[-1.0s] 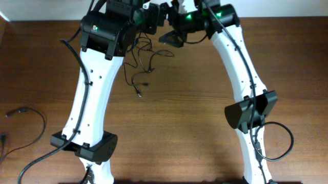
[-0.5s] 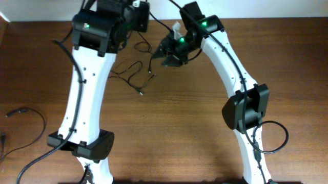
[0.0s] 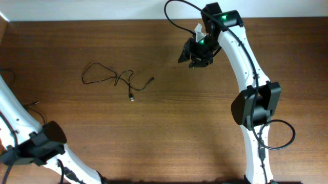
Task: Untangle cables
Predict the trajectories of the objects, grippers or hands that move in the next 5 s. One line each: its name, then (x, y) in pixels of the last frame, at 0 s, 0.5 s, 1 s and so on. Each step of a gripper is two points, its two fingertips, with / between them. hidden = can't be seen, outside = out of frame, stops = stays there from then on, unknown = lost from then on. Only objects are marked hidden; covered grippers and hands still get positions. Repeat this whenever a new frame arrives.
thin black USB cable: (117, 80) (117, 80) (117, 80) (117, 80) (115, 74) (71, 52) (26, 97) (29, 106) stops
long thicker black cable: (15, 95) (36, 80) stops
robot's left gripper: outside (5, 66)/(28, 49) (101, 47)/(124, 51) (107, 74)/(119, 71) (122, 81)/(122, 81) outside (0, 75)/(20, 55) (87, 39)/(118, 35) (108, 42)/(139, 42) stops
robot's right gripper: (179, 62)/(189, 66) (177, 63)/(192, 68) (218, 45)/(237, 52) (218, 47)/(237, 55) (218, 47)/(237, 54) (218, 50)/(238, 56) (211, 52)/(232, 58) (228, 51)/(256, 53) (234, 84)/(263, 87) (236, 77)/(266, 76) (237, 107)/(265, 105)

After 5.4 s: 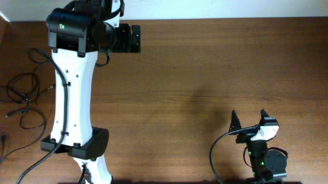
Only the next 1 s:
robot's left gripper: (108, 42)/(139, 42) (102, 44)/(133, 43) (89, 112)/(116, 109)

